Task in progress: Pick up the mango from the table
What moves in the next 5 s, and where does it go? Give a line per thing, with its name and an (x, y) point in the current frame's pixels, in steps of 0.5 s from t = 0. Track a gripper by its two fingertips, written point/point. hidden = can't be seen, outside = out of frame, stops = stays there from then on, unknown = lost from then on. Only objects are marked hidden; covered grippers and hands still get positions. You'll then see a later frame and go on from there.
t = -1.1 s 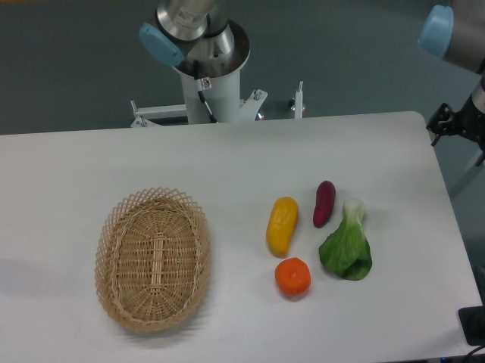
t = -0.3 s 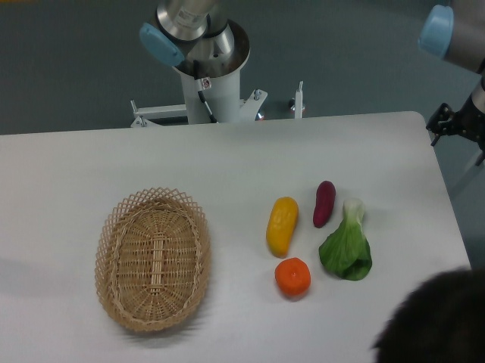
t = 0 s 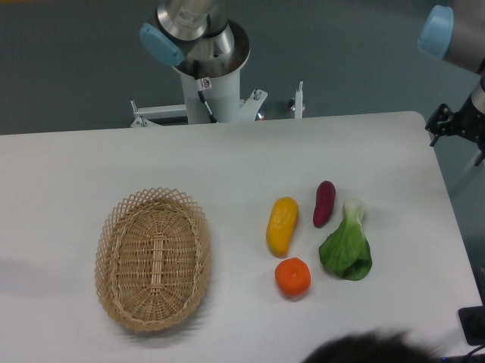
yellow mango: (282, 226) (282, 226) (282, 226) (282, 226) (282, 226) (282, 226) (282, 226) (282, 226) (284, 226) (287, 225) (292, 224)
gripper: (474, 162)/(432, 145) (464, 168)/(420, 156) (447, 176)/(404, 166) (400, 199)/(358, 188) (359, 222)/(319, 211) (326, 228)/(288, 217) (317, 229)/(280, 218) (301, 229)/(264, 219) (300, 231)/(263, 223) (290, 230)/(269, 226) (294, 226)/(278, 223)

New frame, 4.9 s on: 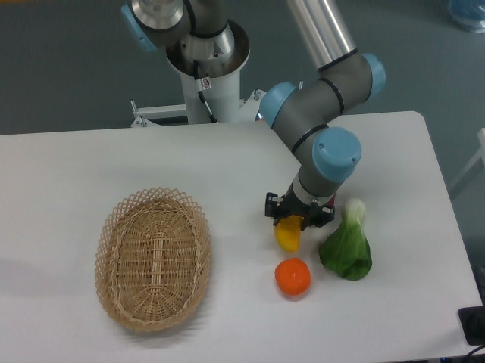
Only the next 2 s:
yellow mango: (289, 225) (318, 220) (350, 214) (370, 209) (378, 207)
gripper: (291, 227)/(276, 224) (319, 221)/(302, 218) (360, 215)/(342, 212) (379, 209)/(361, 205) (387, 209)/(368, 204)

